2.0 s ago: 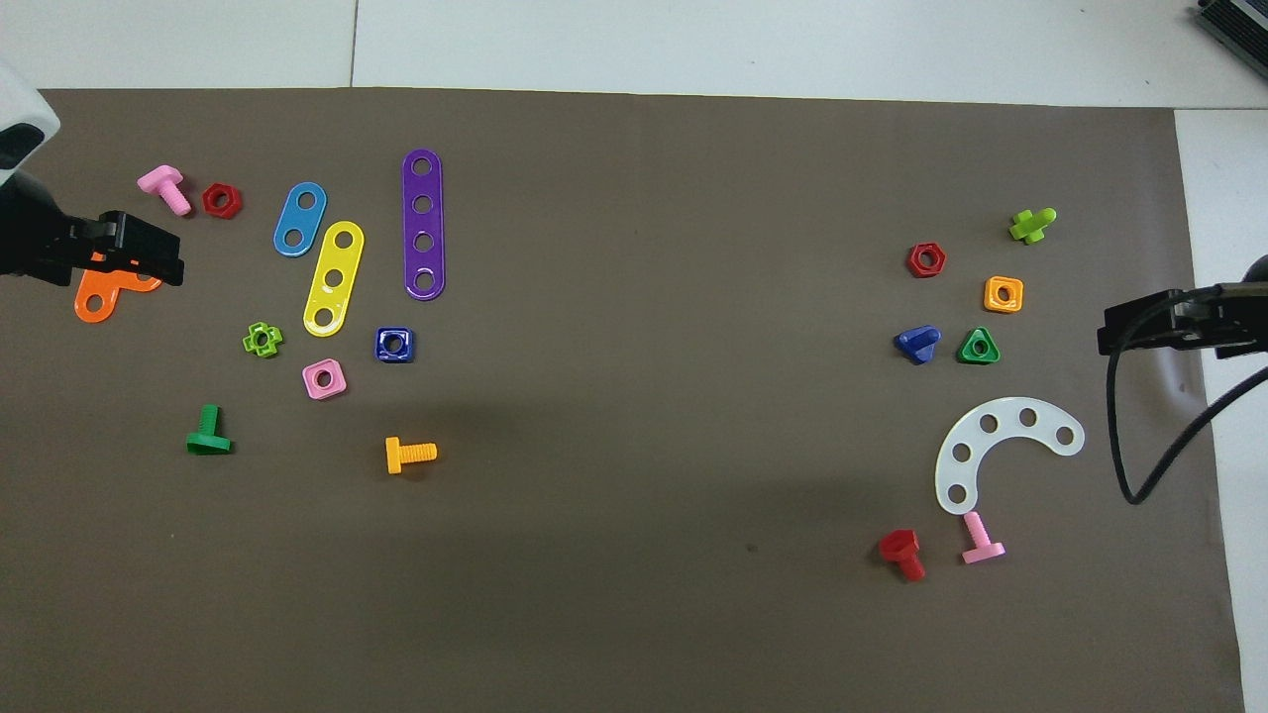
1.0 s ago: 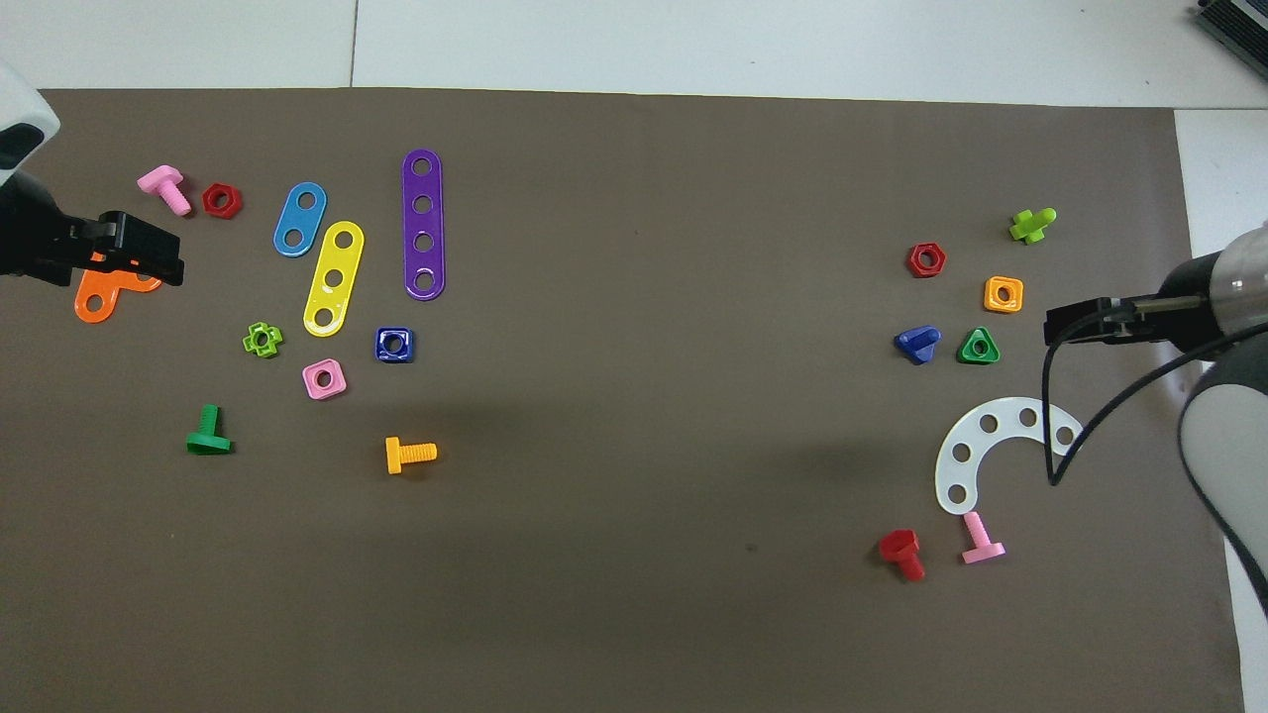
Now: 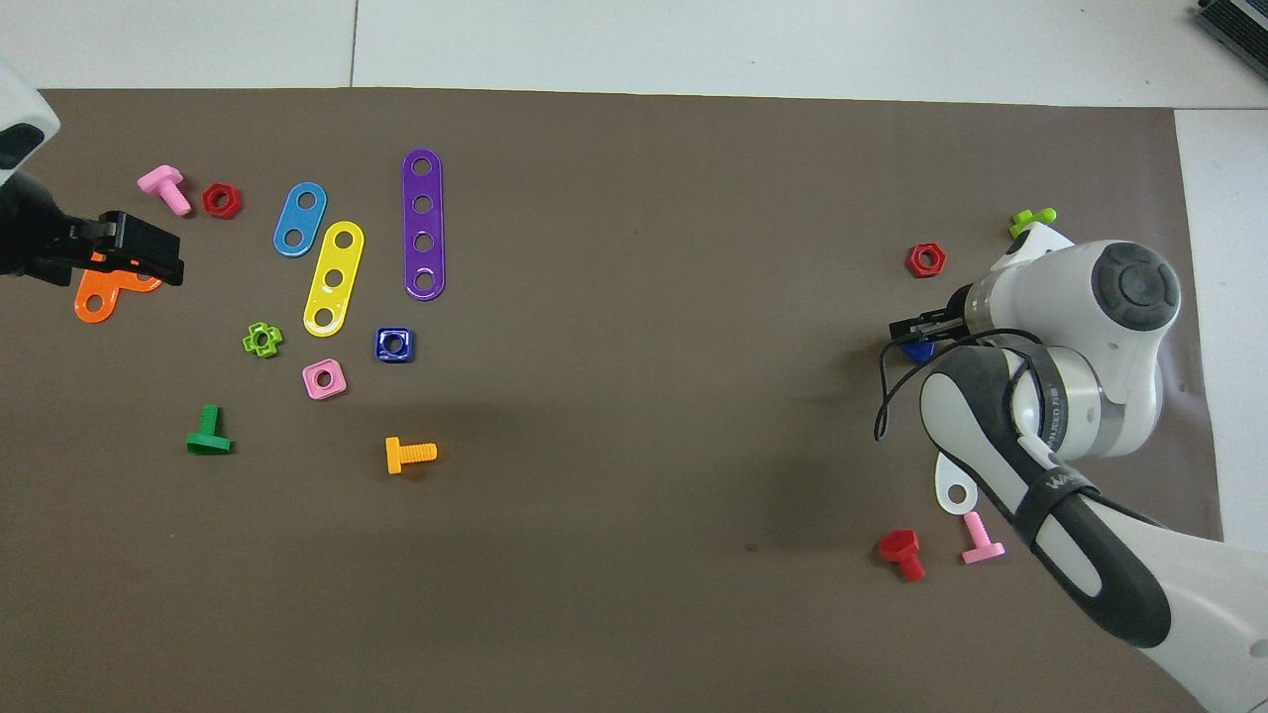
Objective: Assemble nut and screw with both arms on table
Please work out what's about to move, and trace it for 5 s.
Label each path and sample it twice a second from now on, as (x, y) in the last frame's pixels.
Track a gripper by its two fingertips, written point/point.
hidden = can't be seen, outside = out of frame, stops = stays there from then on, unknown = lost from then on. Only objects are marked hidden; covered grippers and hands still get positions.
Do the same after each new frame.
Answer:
blue triangular-head screw: (917, 343) (917, 343) (917, 343) (920, 333) (854, 310) (735, 283) hidden hidden hidden (612, 335) (612, 335)
robot's left gripper: (169, 271)/(61, 272) (169, 271)/(62, 273) (168, 272)/(59, 274) (166, 273)/(58, 274) (179, 282)/(72, 283) (265, 280)/(176, 280) (353, 282)/(280, 288) (404, 298)/(346, 306) (415, 324)/(363, 330) (422, 336)/(375, 340) (416, 321)/(367, 323)
robot's right gripper: (959, 318)/(900, 330) (945, 330)/(907, 339) (941, 335)/(910, 342) (933, 336)/(919, 339) (921, 277)/(905, 279) (749, 268)/(733, 267) (643, 299)/(629, 296) (615, 325)/(602, 321) (625, 335)/(600, 328) (694, 299)/(622, 275) (1000, 233)/(908, 207)

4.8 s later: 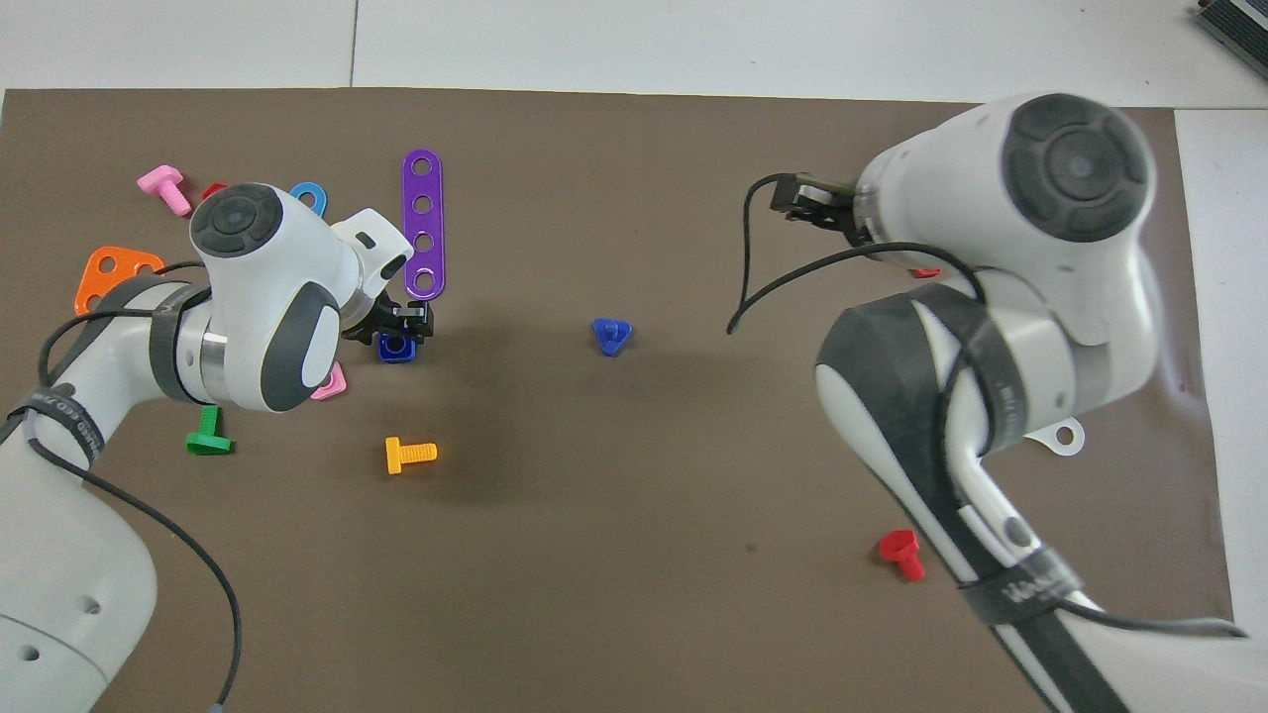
blue square nut: (394, 345) (394, 345) (394, 345) (395, 338) (429, 314) (536, 300) (621, 308) (619, 321) (617, 325) stops
robot's left gripper: (417, 332)/(369, 334) (417, 328)/(368, 329) (419, 341)/(372, 340) (413, 339)/(379, 338) (429, 304)/(395, 303) (558, 294)/(522, 293) (642, 304)/(606, 302) (633, 322)/(597, 320) stops
robot's right gripper: (862, 242)/(779, 214) (1129, 274)/(1026, 253) (1172, 317)/(1067, 298) (1182, 335)/(1077, 319) stops

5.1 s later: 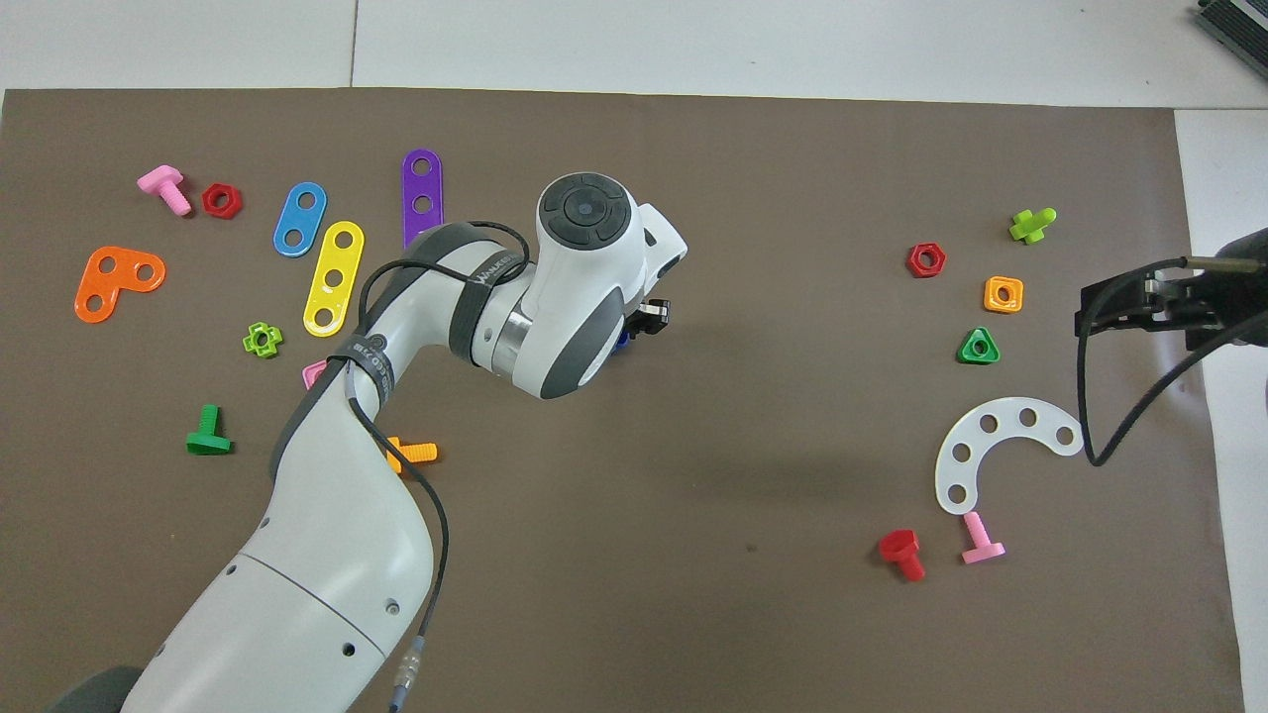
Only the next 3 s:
robot's left gripper: (629, 326)/(593, 323) (637, 311)/(568, 307) (414, 194)/(334, 209) (263, 243)/(179, 250) (199, 317)/(97, 322) (184, 321)/(76, 325) (187, 324)/(75, 322)

